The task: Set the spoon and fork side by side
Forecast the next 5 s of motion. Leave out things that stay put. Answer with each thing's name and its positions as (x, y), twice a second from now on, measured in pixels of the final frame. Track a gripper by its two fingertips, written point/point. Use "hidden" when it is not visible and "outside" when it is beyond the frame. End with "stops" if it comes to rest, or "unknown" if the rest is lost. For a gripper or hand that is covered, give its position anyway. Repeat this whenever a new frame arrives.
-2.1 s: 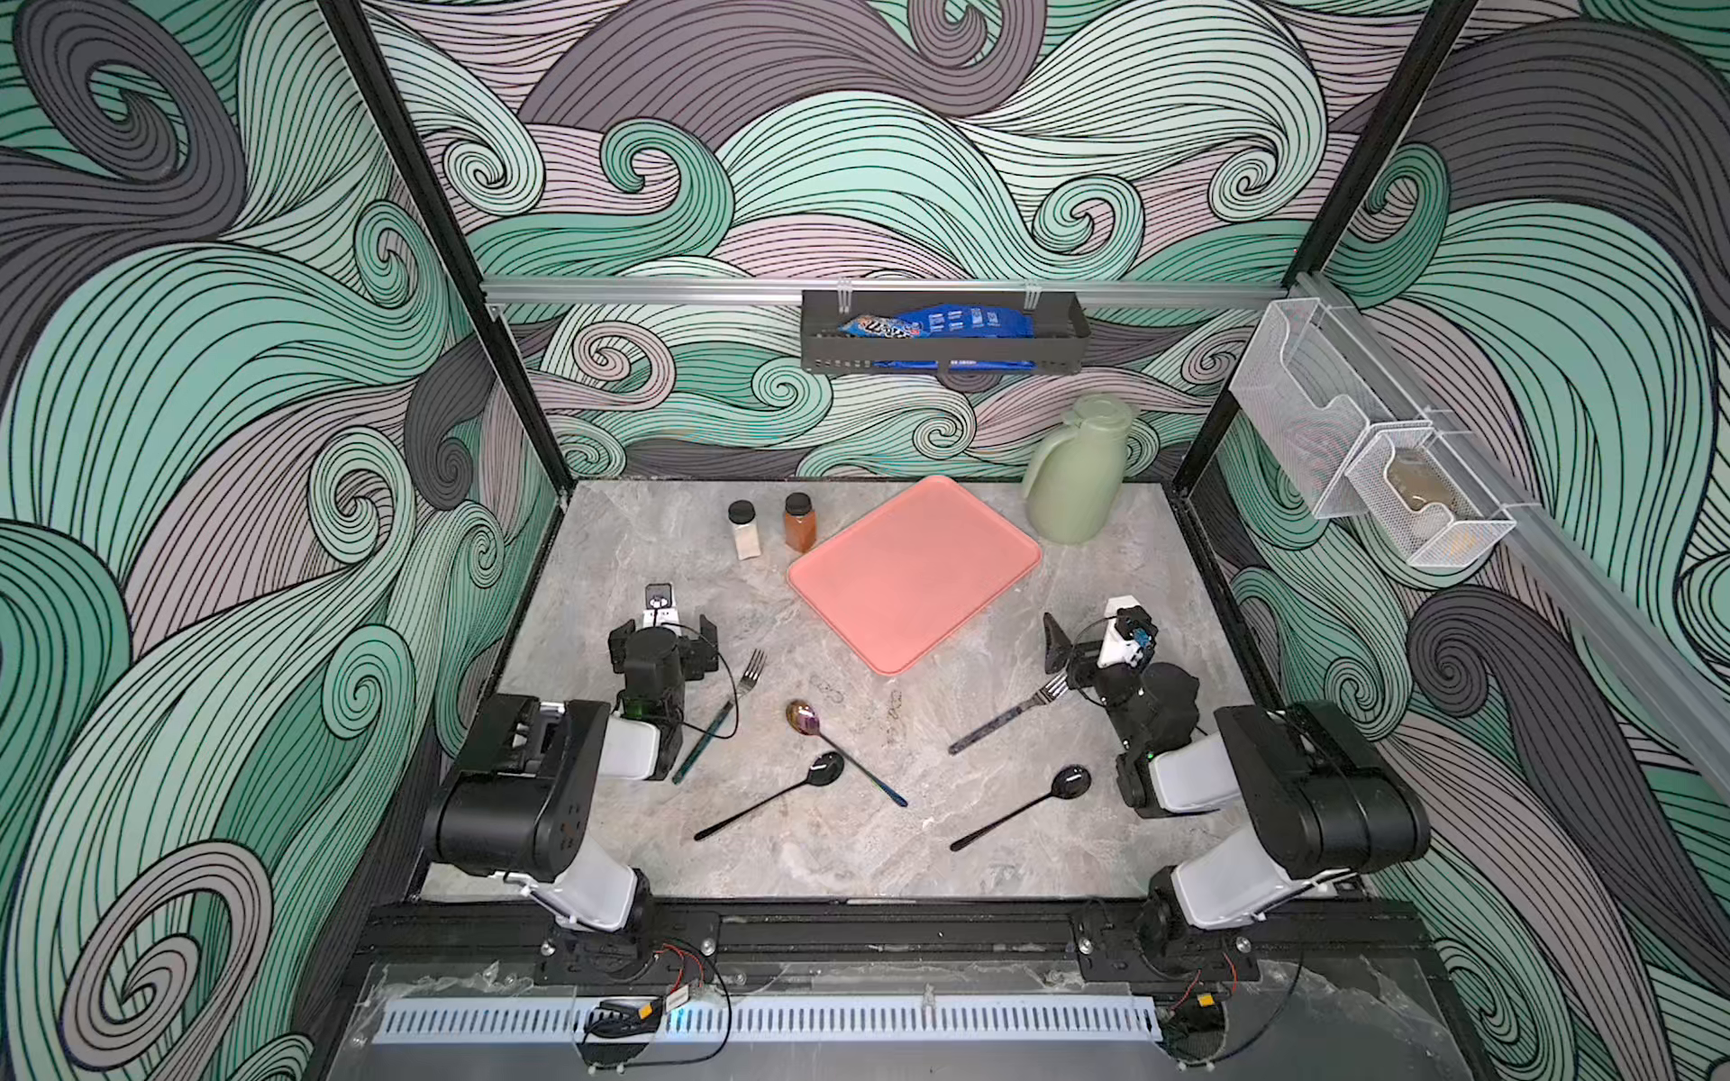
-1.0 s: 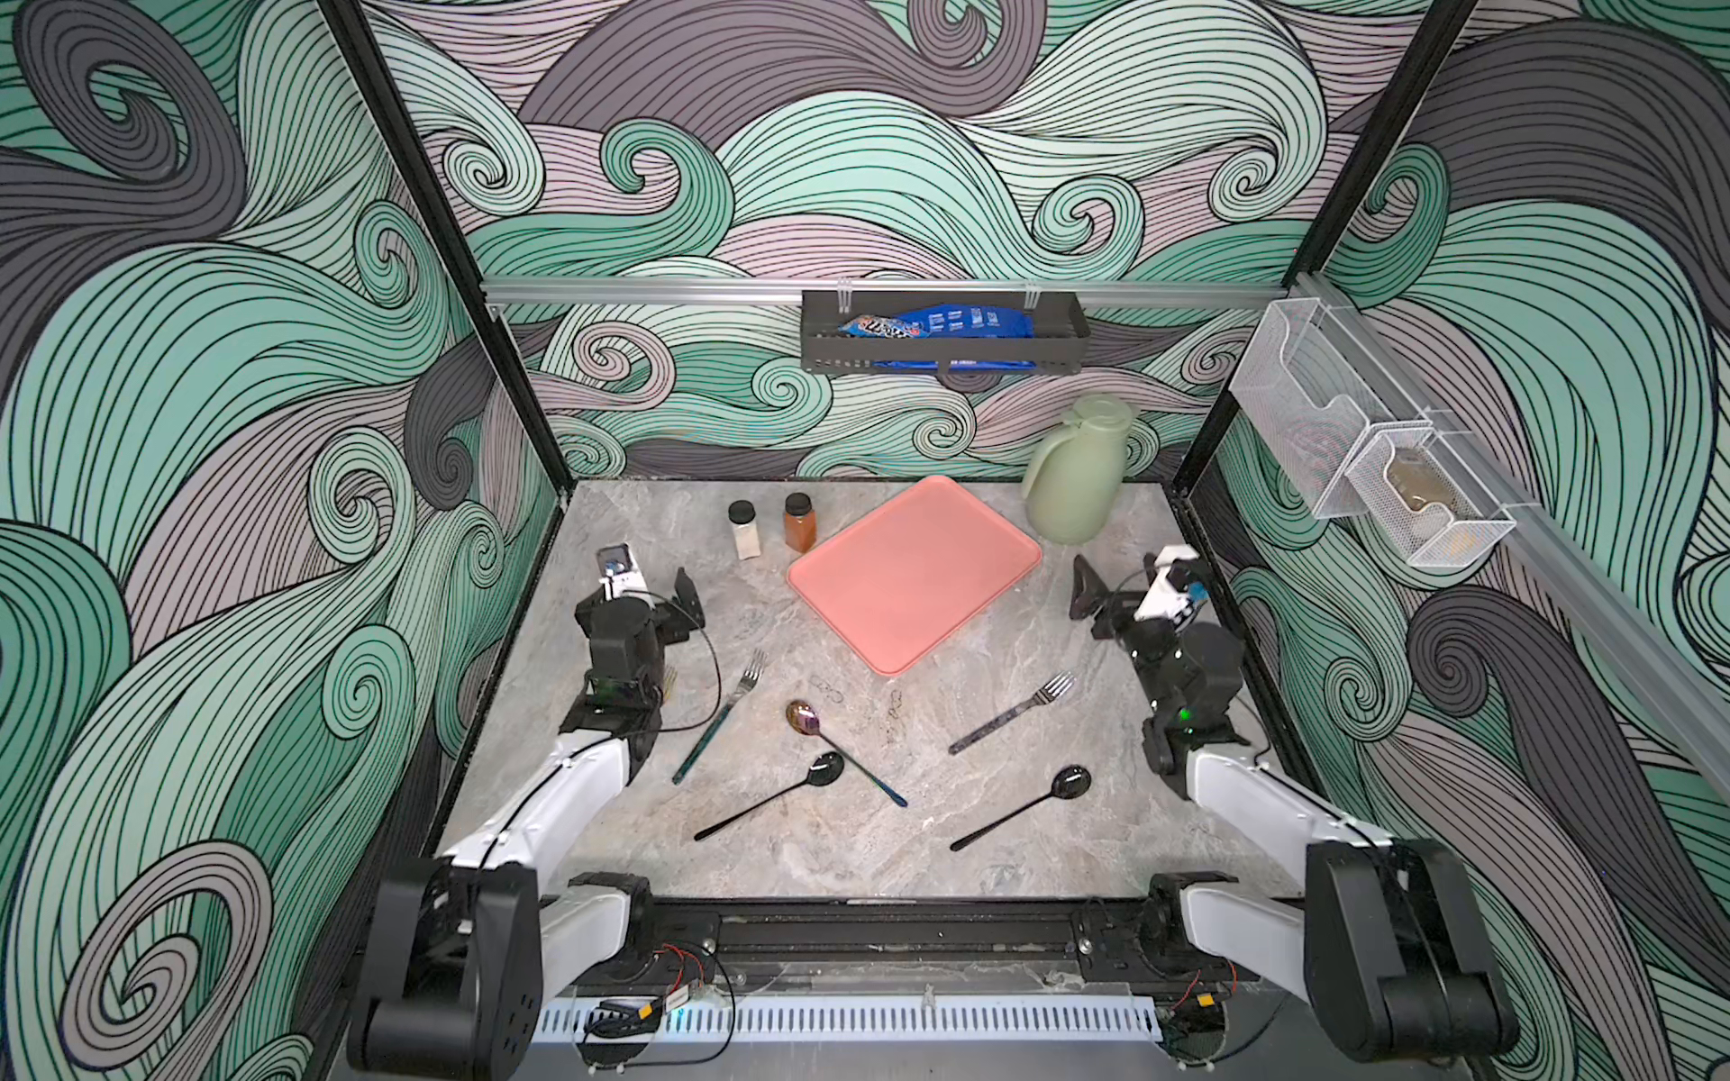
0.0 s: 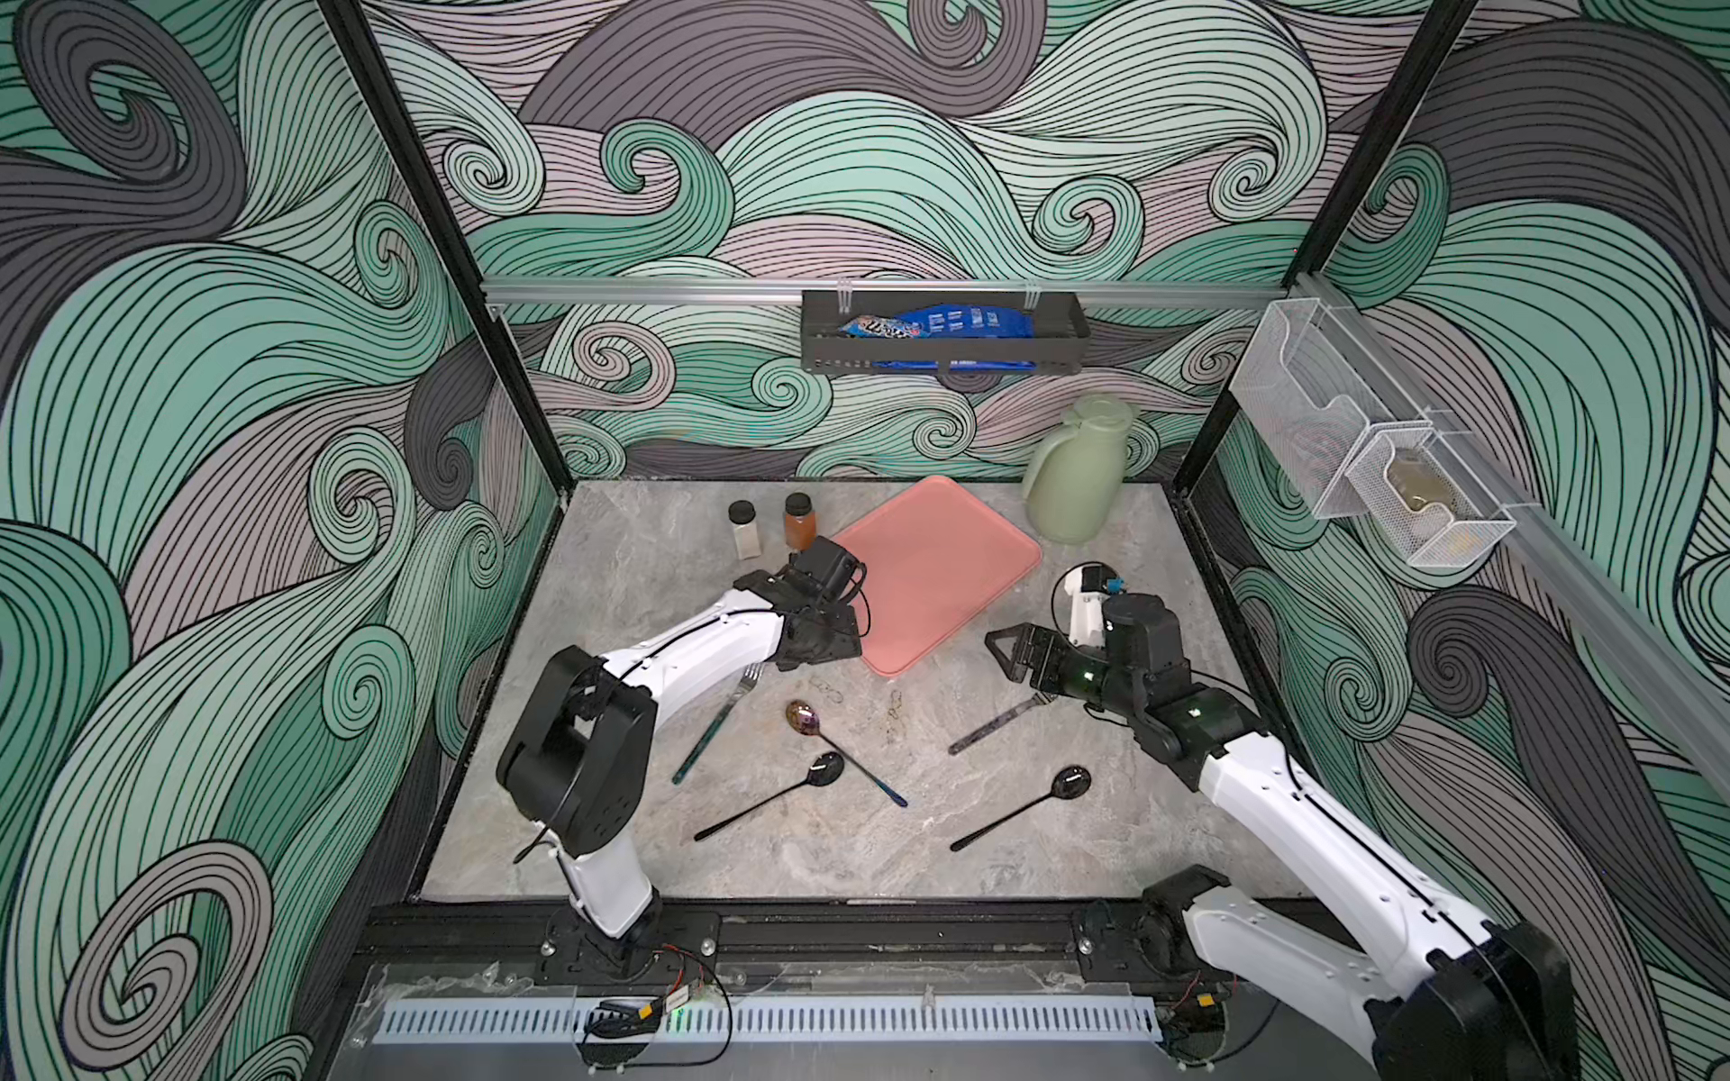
pink tray: (914, 573) (914, 573) (920, 585) (929, 605) (931, 632) (916, 639) (898, 635) stops
green-handled fork: (719, 716) (719, 716) (719, 716) (719, 716) (719, 716) (719, 716) (718, 718) (714, 724) (695, 743) stops
left gripper: (816, 638)/(849, 649) (823, 638)/(855, 642) (820, 649)/(851, 650) (813, 663)/(842, 663) (799, 662)/(827, 661) (776, 655)/(805, 654) (759, 658)/(786, 656) (749, 661)/(778, 661) (726, 680)/(767, 680) (719, 710)/(760, 710) (719, 761)/(765, 761)
right gripper: (987, 638)/(1016, 676) (987, 644)/(1019, 682) (990, 646)/(1022, 686) (997, 647)/(1026, 691) (1008, 653)/(1034, 700) (1009, 659)/(1033, 706) (1006, 662)/(1031, 708) (1009, 663)/(1033, 709) (998, 685)/(1020, 725) (976, 719)/(997, 753) (991, 744)/(1008, 777)

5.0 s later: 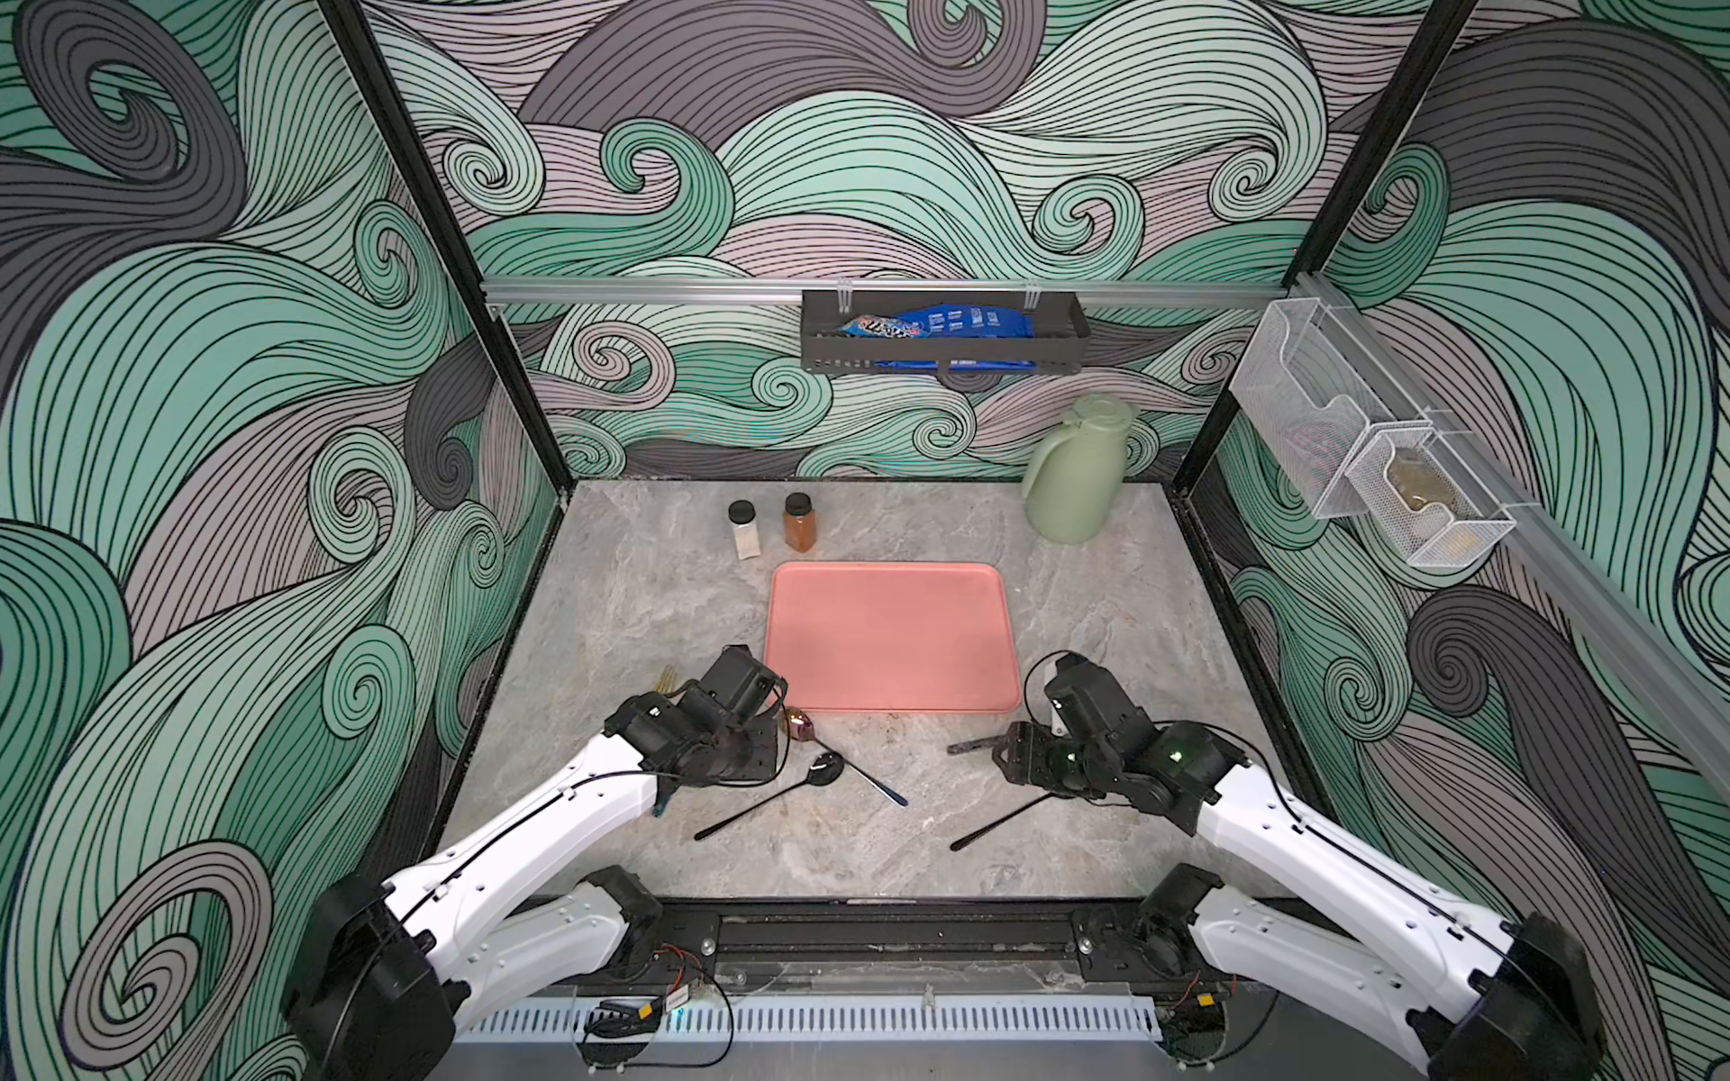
green-handled fork: (695, 743) (692, 746) (695, 744) (714, 735) (792, 627) stops
left gripper: (719, 765)/(765, 765) (676, 759)/(716, 768) (683, 756)/(704, 760) (703, 749)/(725, 749) (784, 646)/(803, 646) (791, 645)/(810, 645) (778, 640)/(797, 640) (779, 641)/(798, 641) (780, 643)/(801, 643) (776, 646)/(808, 646) (781, 671)/(819, 675)
right gripper: (992, 746)/(1008, 778) (957, 740)/(978, 773) (953, 737)/(974, 769) (951, 735)/(970, 768) (981, 705)/(998, 743) (995, 712)/(1013, 749) (993, 725)/(1012, 757) stops

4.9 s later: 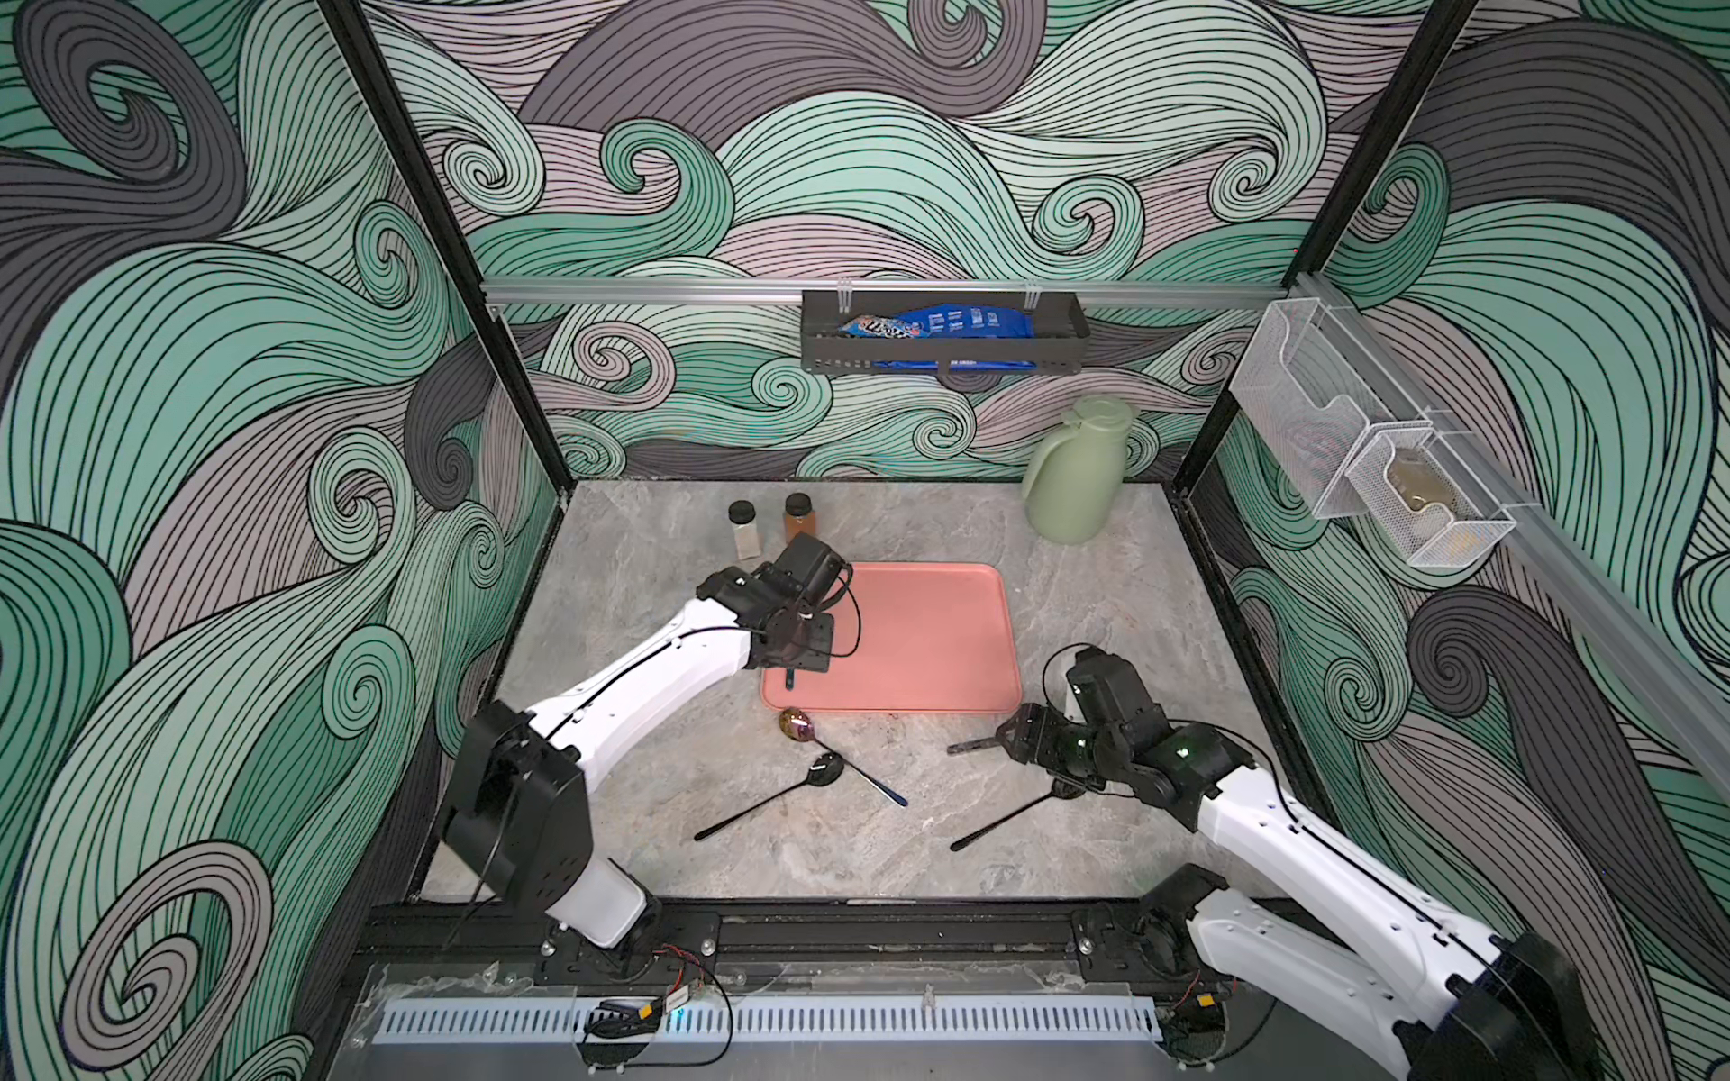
black spoon: (1025, 805) (1025, 805) (1025, 805) (1025, 805) (1025, 810) (1032, 820) (1028, 822) (1025, 824) (1033, 822) (1034, 790) (930, 677)
left gripper: (778, 657)/(816, 659) (789, 730)/(827, 735) (787, 737)/(825, 742) (784, 740)/(822, 746) (784, 738)/(822, 744) (784, 738)/(822, 743) (782, 740)/(819, 746) (778, 740)/(816, 746) (778, 740)/(816, 746) (774, 740)/(812, 746) (754, 740)/(792, 746)
right gripper: (998, 727)/(1016, 759) (989, 773)/(1008, 803) (1006, 792)/(1032, 819) (1018, 795)/(1040, 815) (1028, 797)/(1043, 809) (1028, 802)/(1046, 808) (1022, 805)/(1041, 810) (1019, 808)/(1038, 813) (1025, 808)/(1043, 811) (1023, 776)/(1044, 779) (923, 670)/(941, 674)

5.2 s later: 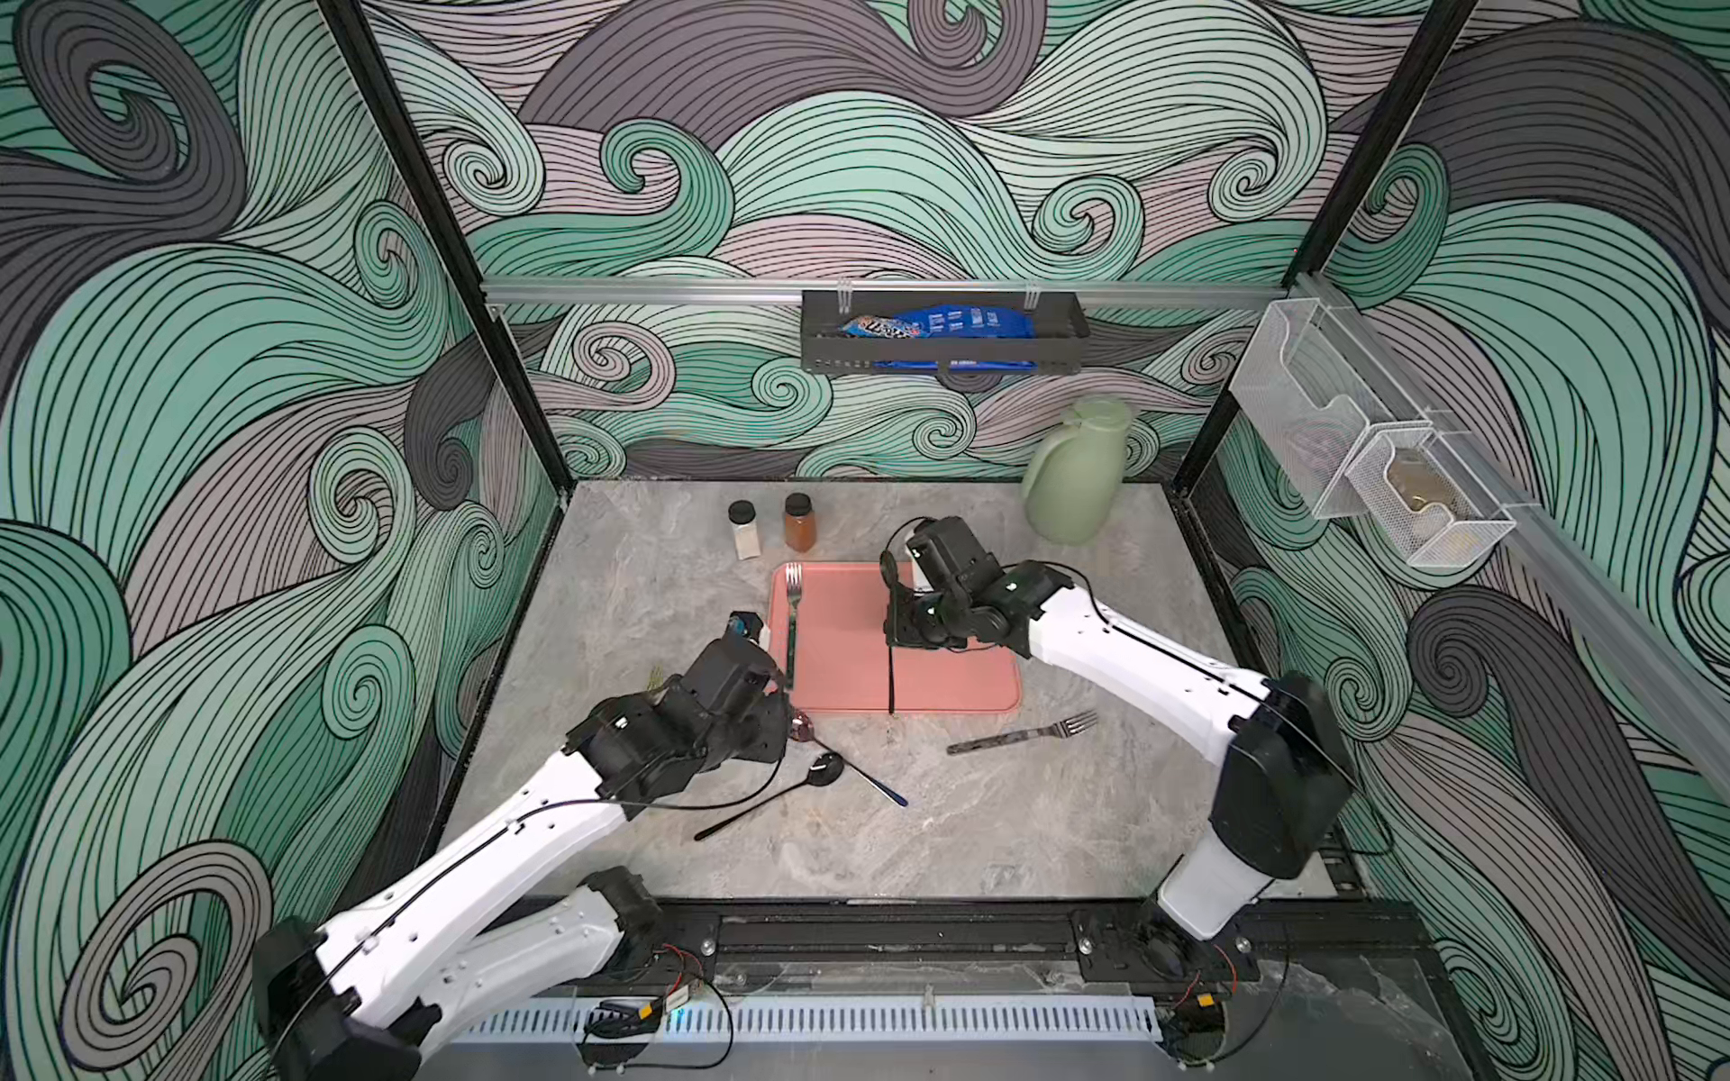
black spoon: (889, 632) (819, 613) (825, 614) (827, 624) (827, 630) stops
left gripper: (746, 740)/(784, 746) (708, 743)/(748, 749) (700, 743)/(740, 749) (697, 743)/(738, 749) (697, 743)/(738, 749) (696, 743)/(736, 749) (695, 743)/(735, 749) (695, 743)/(735, 749) (708, 746)/(747, 753) (774, 752)/(807, 765) (890, 732)/(916, 754)
right gripper: (884, 627)/(900, 632) (817, 605)/(830, 613) (819, 606)/(833, 614) (822, 615)/(836, 623) (822, 615)/(840, 625) (820, 615)/(841, 626) (815, 619)/(837, 629) (810, 623)/(833, 634) (826, 591)/(852, 606) (896, 598)/(923, 620) (1002, 611)/(1026, 644)

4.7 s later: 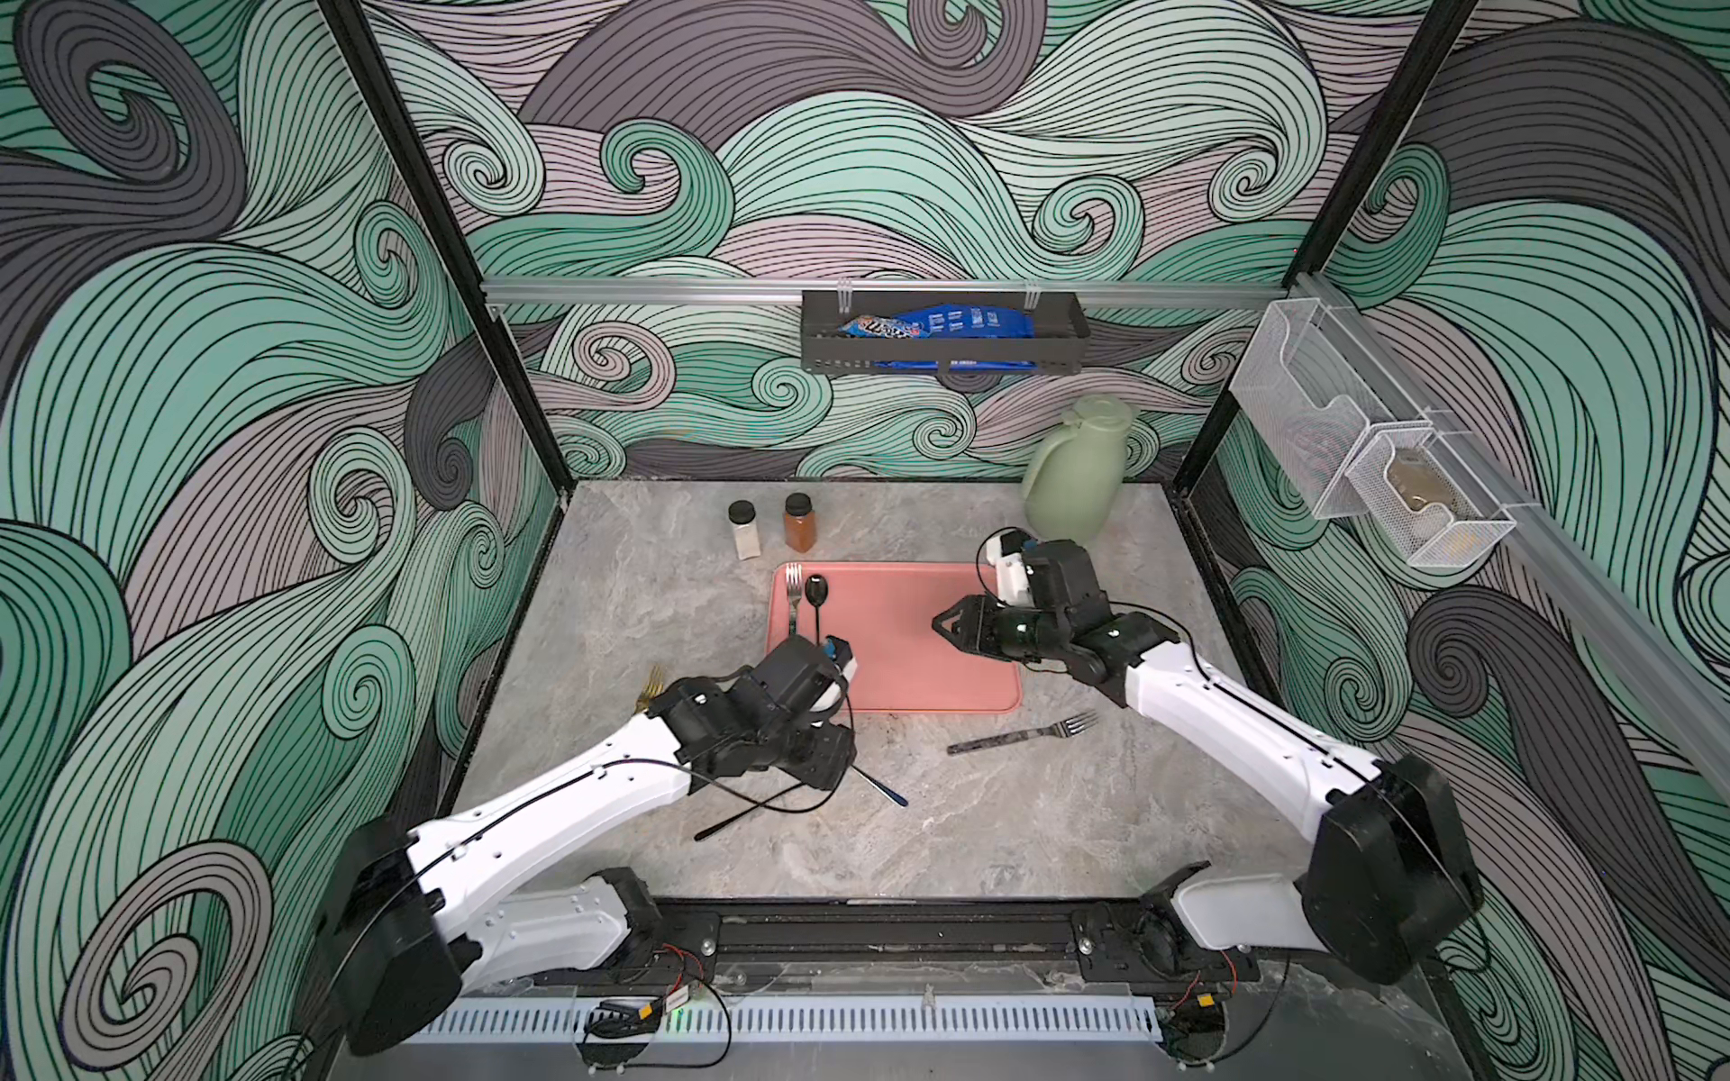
grey-handled fork: (1022, 735) (1022, 735) (1022, 735) (1024, 742) (1013, 757) (978, 750) (898, 662) (870, 625) stops
left gripper: (811, 754)/(841, 770) (926, 725)/(948, 750) (975, 729)/(984, 758) (1002, 737)/(1010, 764) (992, 754)/(1000, 772) (961, 752)/(974, 766) (884, 674)/(900, 683) (857, 648)/(875, 651) stops
right gripper: (933, 622)/(960, 646) (1032, 608)/(1057, 644) (1071, 610)/(1097, 650) (1083, 615)/(1108, 656) stops

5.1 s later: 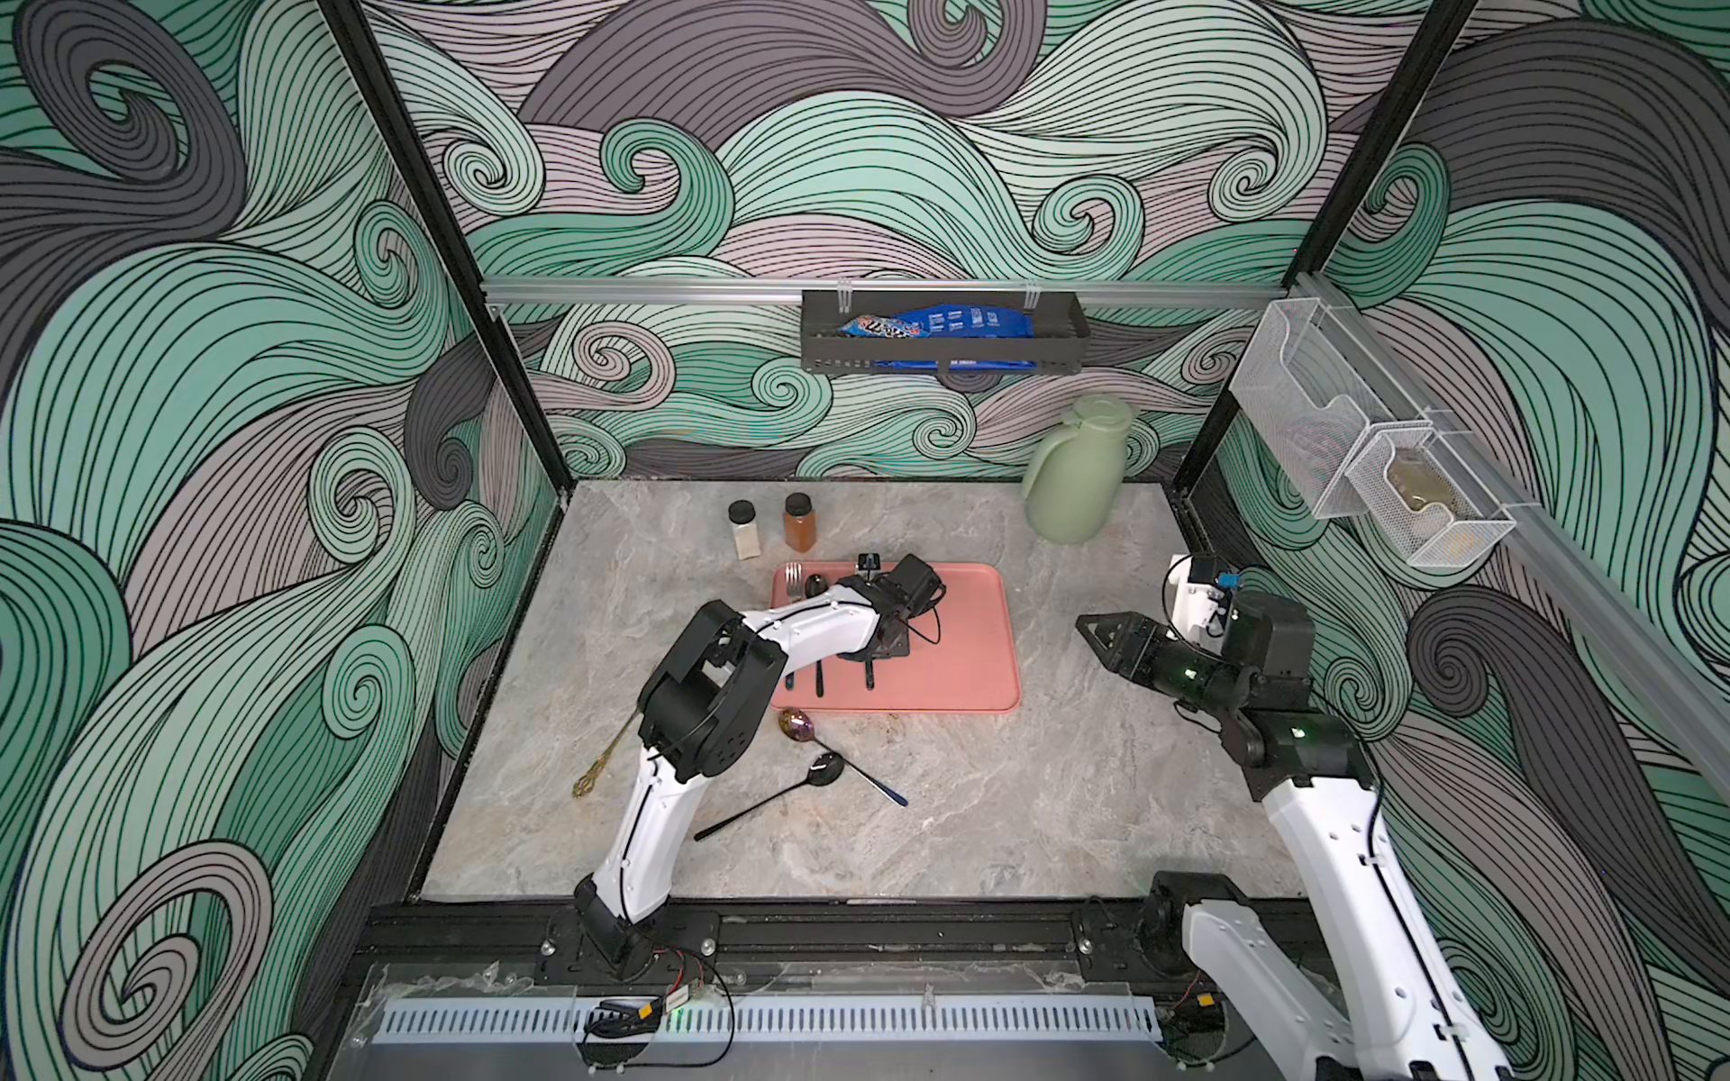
shiny spoon with blue handle: (841, 757) (841, 757) (841, 757) (841, 757) (841, 757) (841, 757) (841, 757) (841, 757) (840, 760) (861, 727) (905, 640)
left gripper: (862, 646)/(878, 649) (857, 646)/(876, 649) (850, 645)/(883, 648) (827, 658)/(863, 662) (744, 725)/(781, 731) (705, 754)/(743, 762) stops
right gripper: (1076, 622)/(1106, 665) (1073, 622)/(1106, 665) (1069, 623)/(1100, 666) (1030, 645)/(1066, 689) (931, 726)/(965, 760) (855, 759)/(884, 792) (844, 759)/(864, 794) (833, 752)/(850, 783) (835, 760)/(847, 775) (856, 732)/(870, 742) (900, 651)/(916, 651)

